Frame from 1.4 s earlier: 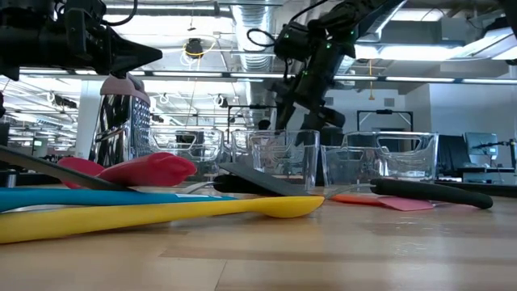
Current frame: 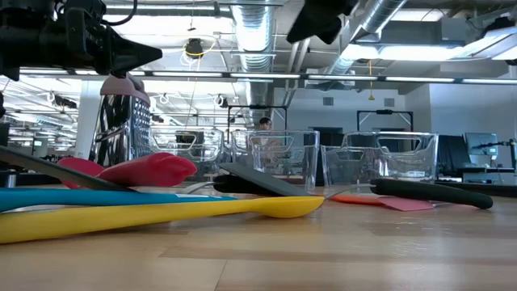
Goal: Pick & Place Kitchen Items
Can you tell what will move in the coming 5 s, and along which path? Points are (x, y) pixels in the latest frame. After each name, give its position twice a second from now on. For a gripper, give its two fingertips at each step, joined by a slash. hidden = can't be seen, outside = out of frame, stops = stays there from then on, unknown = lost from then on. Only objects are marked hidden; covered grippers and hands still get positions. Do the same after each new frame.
robot's right gripper: (291, 41)/(291, 41) (296, 46)/(296, 46) (295, 48)/(295, 49) (290, 44)/(290, 45) (301, 53)/(301, 53) (315, 66)/(315, 66) (319, 92)/(319, 92) (310, 97)/(310, 97) (315, 70)/(315, 70) (332, 66)/(332, 66) (329, 85)/(329, 85)

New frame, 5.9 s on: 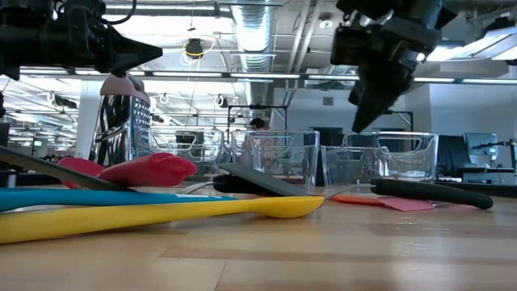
grey turner with black handle: (355, 187) (355, 187) (355, 187) (355, 187) (355, 187) (355, 187) (355, 187) (348, 177) (331, 75) (331, 46) (342, 66)
robot's right gripper: (356, 131)/(356, 131) (382, 139)/(382, 139) (384, 147)/(377, 150) (389, 152)/(375, 157) (396, 174)/(384, 176) (403, 196)/(391, 196) (402, 199)/(396, 199) (393, 185)/(388, 186) (360, 78)/(356, 85) (337, 55)/(341, 57) (354, 80)/(359, 80)

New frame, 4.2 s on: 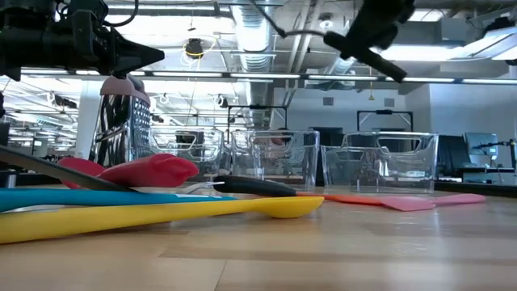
grey turner with black handle: (325, 34) (335, 54) (346, 74) (363, 99) (366, 116) (367, 142) (368, 159) stops
robot's right gripper: (342, 49)/(341, 55) (342, 67)/(346, 68) (365, 85)/(370, 85) (382, 116)/(388, 116) (384, 135)/(391, 136) (386, 166)/(393, 166) (375, 161)/(393, 162) (357, 120)/(372, 123) (351, 98)/(354, 99) (343, 52)/(344, 53) (339, 52)/(339, 52)

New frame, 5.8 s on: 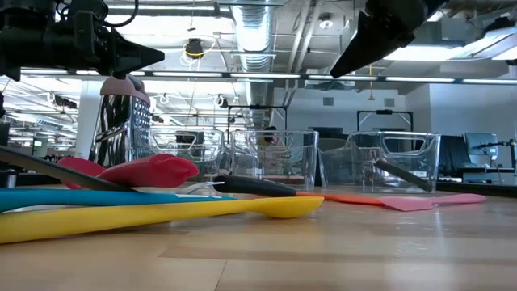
robot's right gripper: (332, 75)/(332, 75) (346, 102)/(346, 102) (392, 129)/(392, 129) (413, 154)/(413, 154) (412, 173)/(412, 173) (407, 173)/(403, 176) (427, 182)/(414, 182) (454, 216)/(435, 212) (444, 215)/(442, 215) (437, 206)/(437, 206) (426, 191)/(426, 191)

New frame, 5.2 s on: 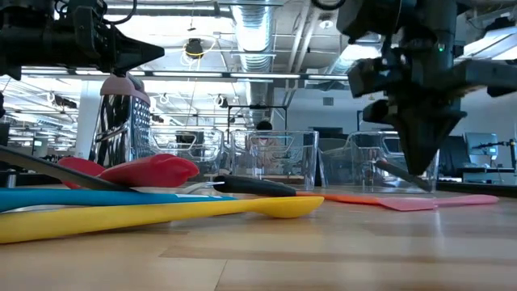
robot's left gripper: (164, 51)/(164, 51) (156, 25)/(156, 25) (159, 21)/(159, 21) (190, 13)/(190, 13) (204, 7)/(204, 7) (204, 6)/(204, 6) (208, 37)/(207, 37) (178, 41)/(178, 40) (171, 81)/(170, 81) (194, 90)/(194, 90) (158, 89)/(158, 89)
robot's right gripper: (413, 174)/(413, 174) (412, 171)/(412, 171) (402, 160)/(402, 160) (407, 181)/(407, 181) (390, 186)/(390, 186) (297, 131)/(297, 131) (267, 117)/(267, 117) (271, 118)/(271, 118) (294, 51)/(294, 51) (335, 55)/(335, 55) (336, 58)/(336, 58)

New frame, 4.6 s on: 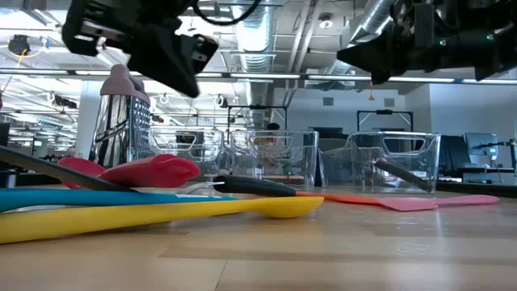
red slotted spoon: (129, 172) (129, 172) (129, 172) (130, 173) (138, 176) (139, 149) (139, 108) (161, 55) (181, 49) (197, 76) (206, 91)
robot's left gripper: (195, 94)/(195, 94) (160, 92)/(159, 91) (133, 139)/(111, 137) (122, 187)/(82, 182) (126, 207)/(92, 205) (112, 201)/(105, 201) (152, 107)/(149, 106) outside (218, 8)/(218, 8) (217, 47)/(219, 46) (217, 97)/(219, 96)

